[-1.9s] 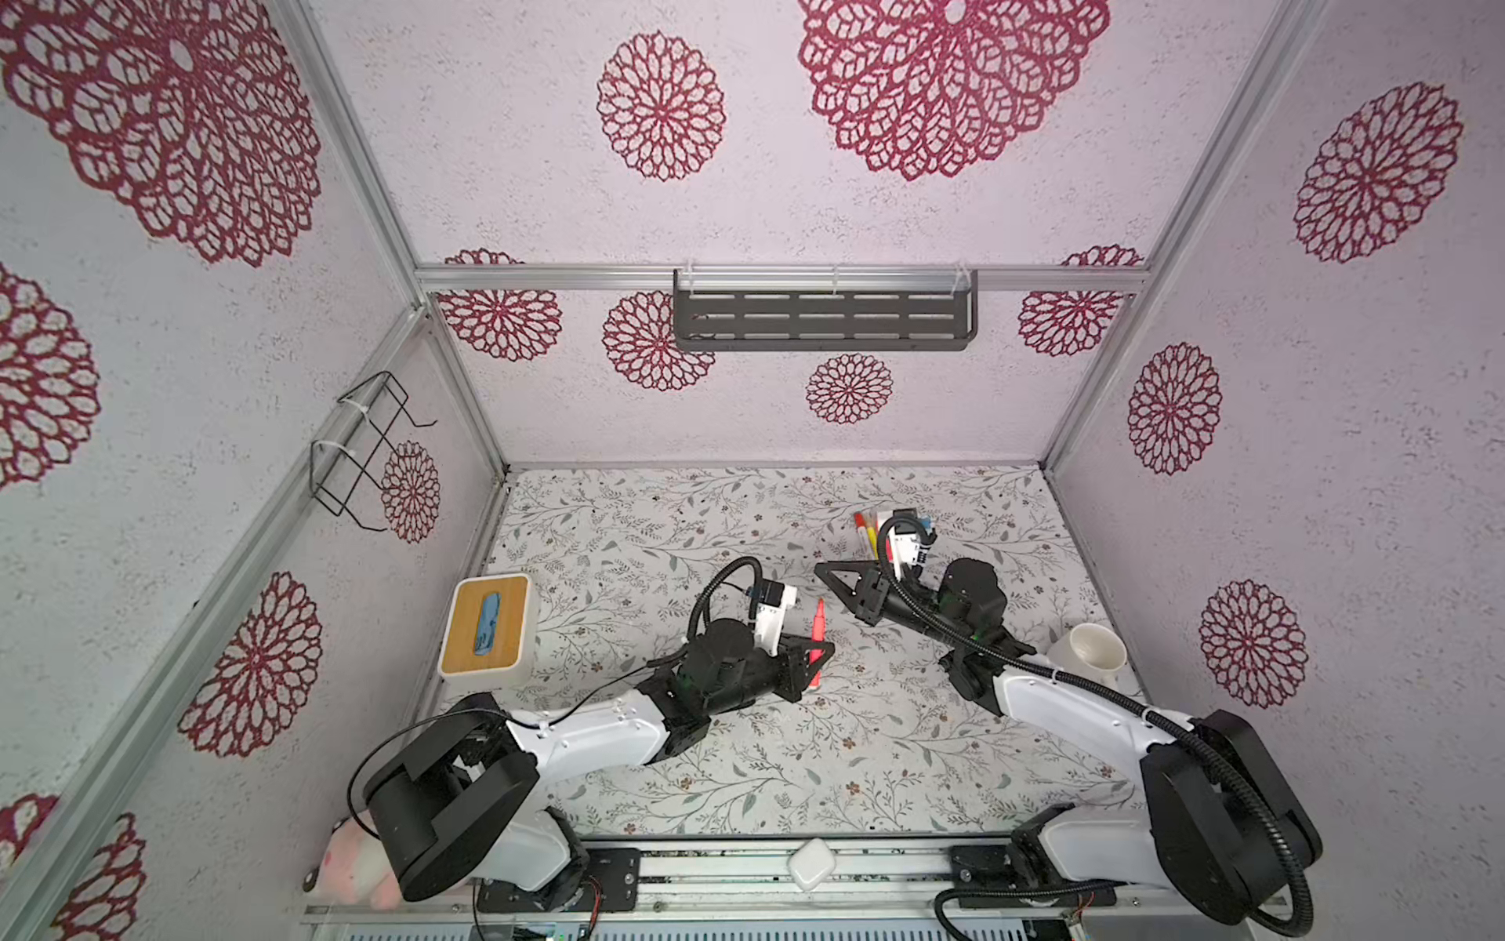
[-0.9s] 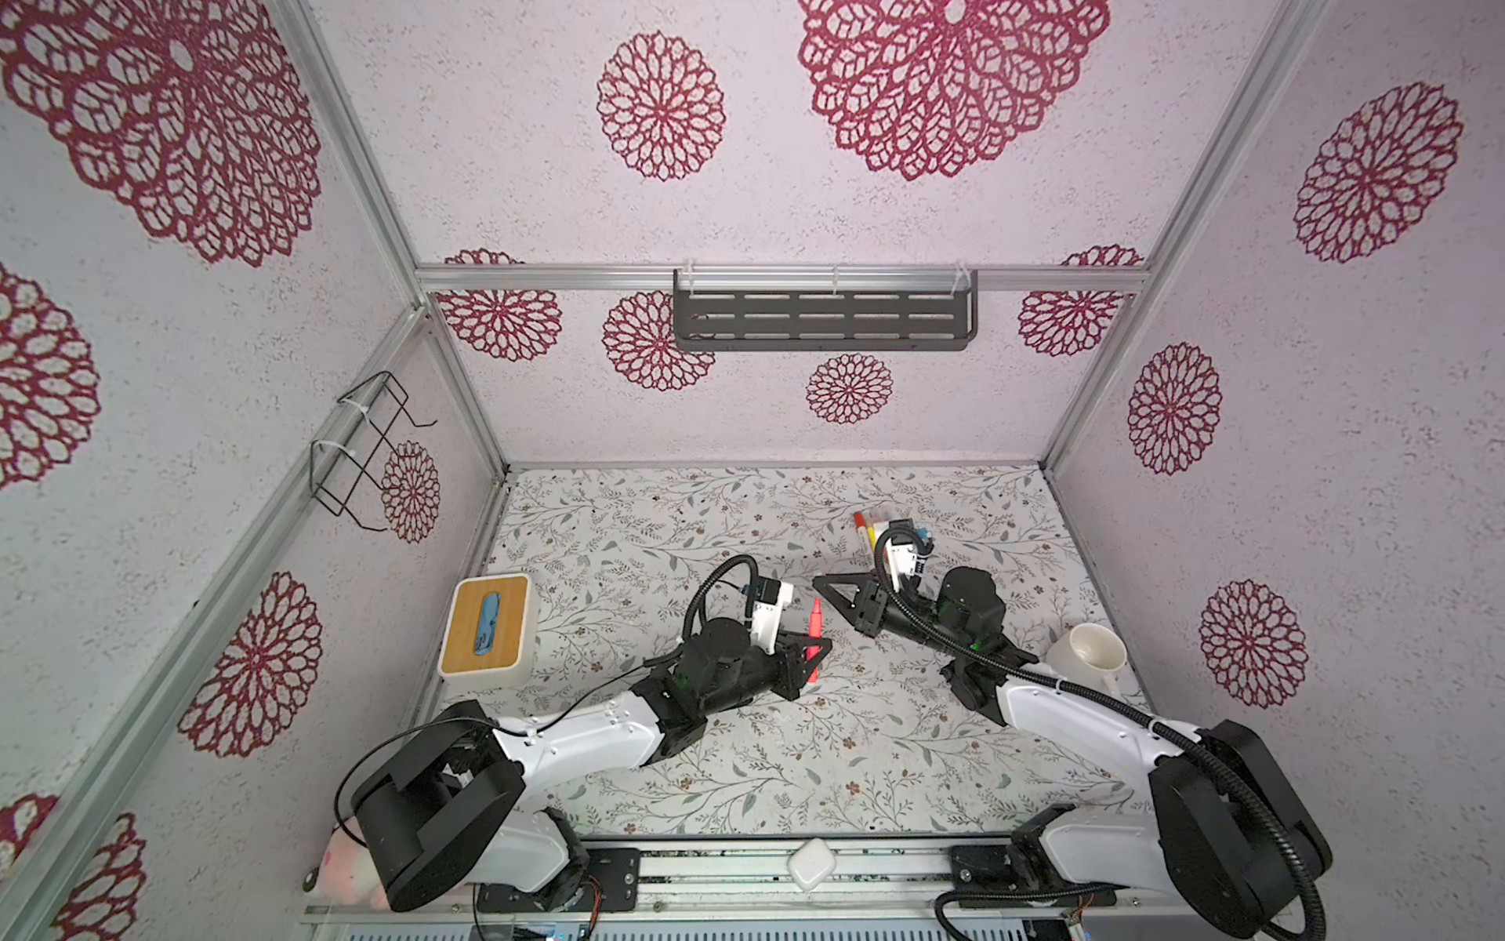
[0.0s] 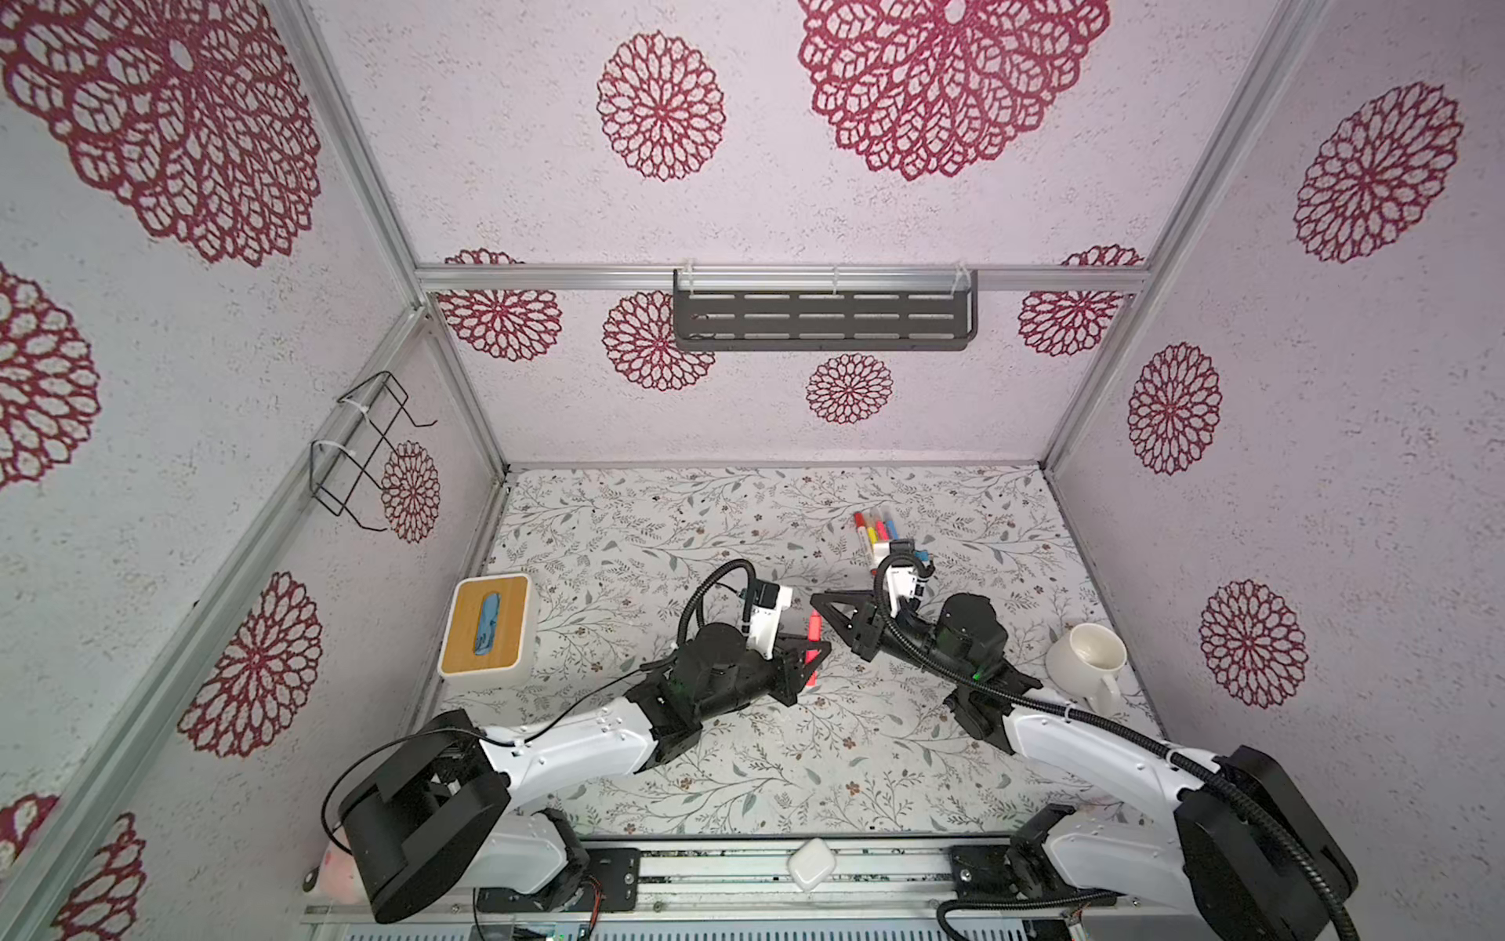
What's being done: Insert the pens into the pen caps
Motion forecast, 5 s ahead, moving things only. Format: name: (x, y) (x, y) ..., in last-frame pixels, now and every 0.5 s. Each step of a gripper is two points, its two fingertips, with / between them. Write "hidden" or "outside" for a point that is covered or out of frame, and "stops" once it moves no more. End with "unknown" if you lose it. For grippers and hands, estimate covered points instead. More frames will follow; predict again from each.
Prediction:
pink highlighter pen: (814, 645) (811, 635) (811, 635) (814, 640) (812, 648) (795, 670) (776, 685) (771, 692) (770, 669) (768, 646) (769, 633)
robot's left gripper: (820, 642)/(827, 645) (819, 632)/(827, 635) (821, 631)/(828, 635) (824, 635)/(831, 638) (818, 642)/(825, 646) (800, 667)/(807, 670) (781, 675)/(788, 678) (779, 686)/(784, 689) (756, 626)/(763, 628) (766, 624)/(774, 627) (777, 629)/(785, 632)
robot's right gripper: (811, 600)/(815, 598) (807, 622)/(822, 612) (818, 568)/(839, 557) (793, 570)/(807, 563) (794, 585)/(798, 583) (783, 613)/(788, 611) (768, 622)/(775, 621) (763, 636)/(769, 634) (784, 655)/(806, 642) (784, 633)/(801, 620) (766, 610)/(782, 599)

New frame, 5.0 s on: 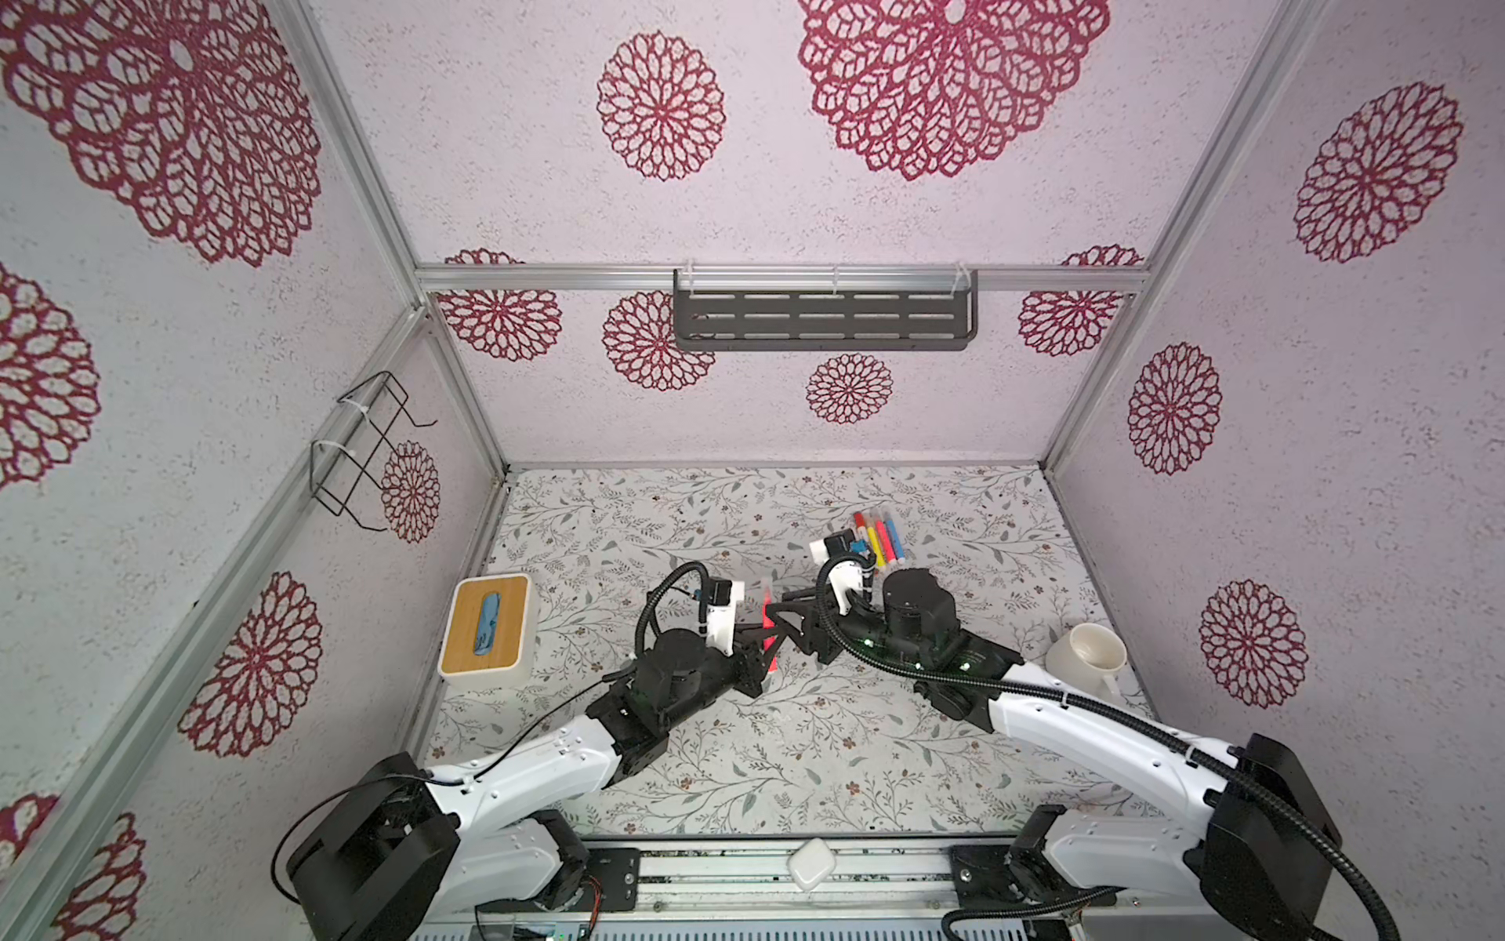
pink highlighter pen: (769, 633) (774, 635) (816, 621) (792, 618) (767, 609) (802, 586) (849, 567) stops
robot's left gripper: (777, 629)/(785, 632) (782, 630)/(789, 633) (751, 621)/(781, 629) (732, 623)/(763, 630) (726, 625)/(757, 632) (718, 625)/(750, 631) (712, 627)/(744, 633) stops
robot's right gripper: (766, 610)/(782, 599) (765, 615)/(769, 612) (808, 599)/(815, 597) (801, 611)/(807, 609) (756, 588)/(762, 587) (792, 568)/(798, 566) (842, 550)/(848, 550) (841, 548)/(860, 545) (816, 558)/(835, 554) (821, 569)/(842, 565) (835, 557)/(857, 554)

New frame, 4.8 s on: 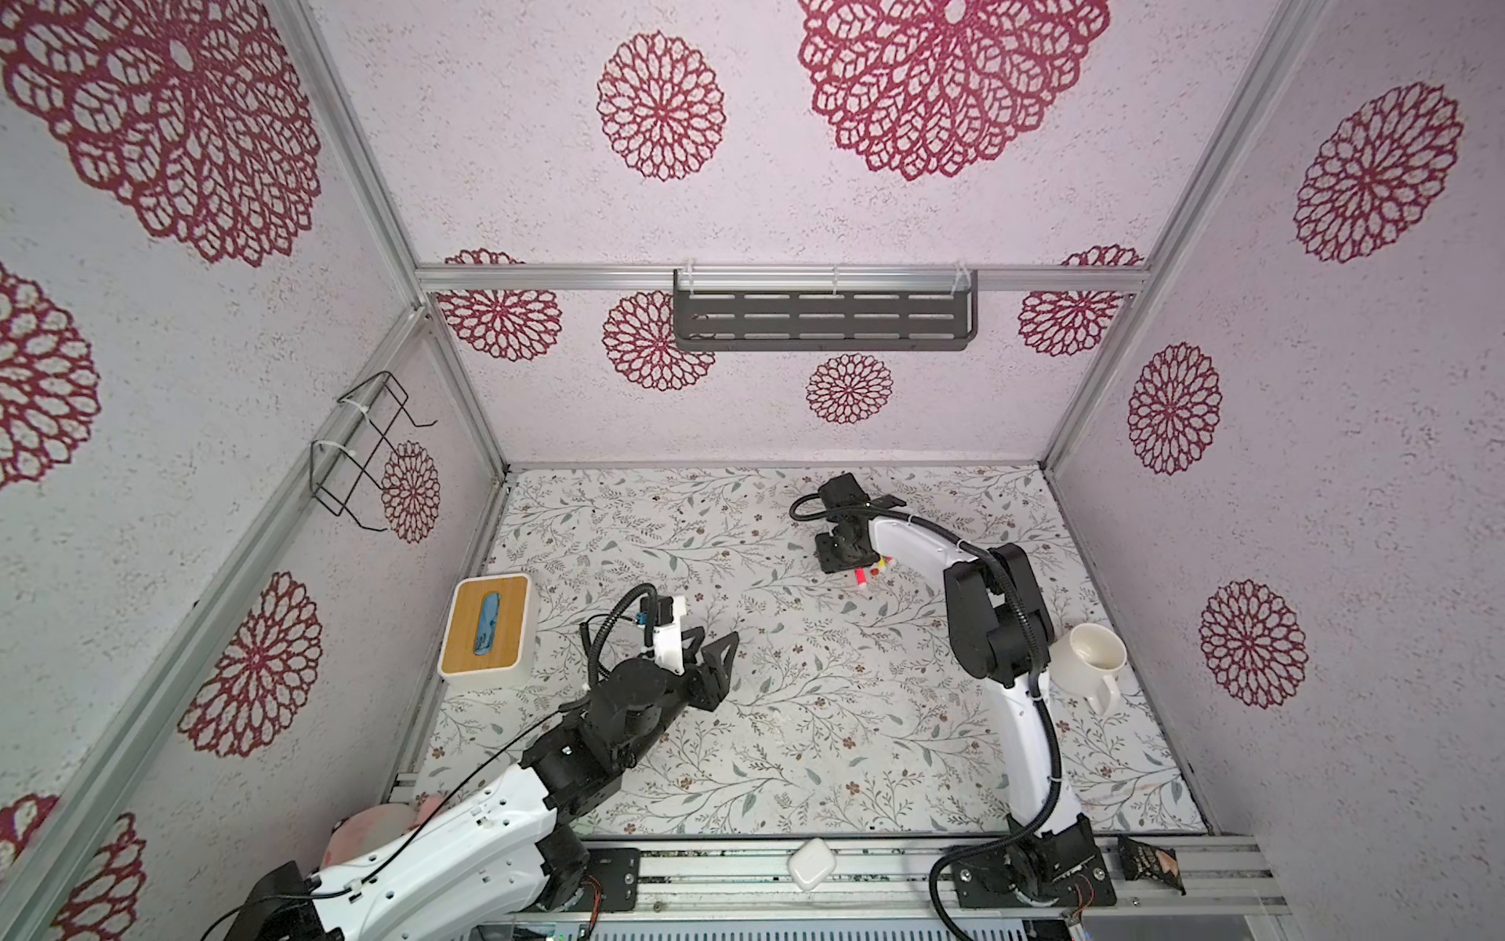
robot's left gripper: (705, 632)/(738, 638) (704, 631)/(736, 637) (701, 631)/(734, 637) (651, 619)/(692, 618) (556, 631)/(625, 609) (501, 659)/(569, 620) (473, 684)/(535, 644) (475, 679)/(538, 640) (470, 668)/(531, 629) (468, 659)/(527, 621) (475, 633)/(533, 598)
robot's right gripper: (829, 561)/(850, 558) (837, 556)/(859, 553) (840, 542)/(865, 540) (868, 541)/(901, 538) (938, 576)/(995, 581) (1008, 635)/(1079, 659) (1001, 648)/(1071, 668) (1012, 642)/(1082, 668) (1011, 639)/(1078, 662) (1019, 600)/(1082, 626) (1032, 595)/(1095, 624)

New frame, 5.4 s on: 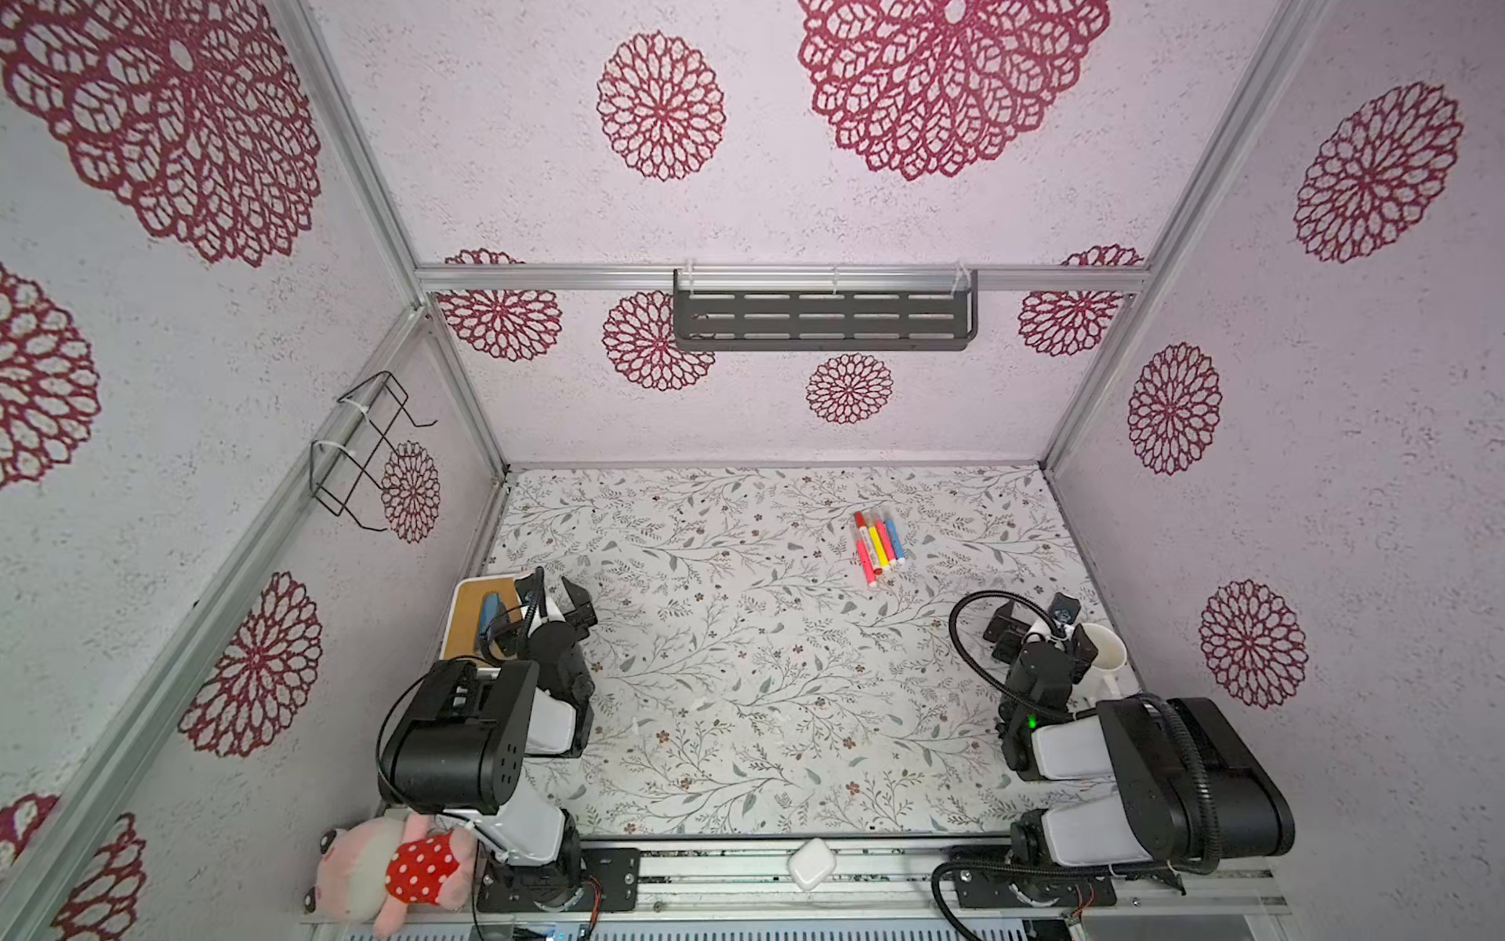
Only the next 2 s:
robot's left gripper: (505, 606)/(563, 582) (535, 601)/(596, 592) (500, 571)/(559, 554) (513, 581)/(571, 565) (514, 582)/(571, 566)
robot's right gripper: (1012, 601)/(1075, 626) (981, 612)/(1046, 625) (990, 591)/(1052, 607) stops

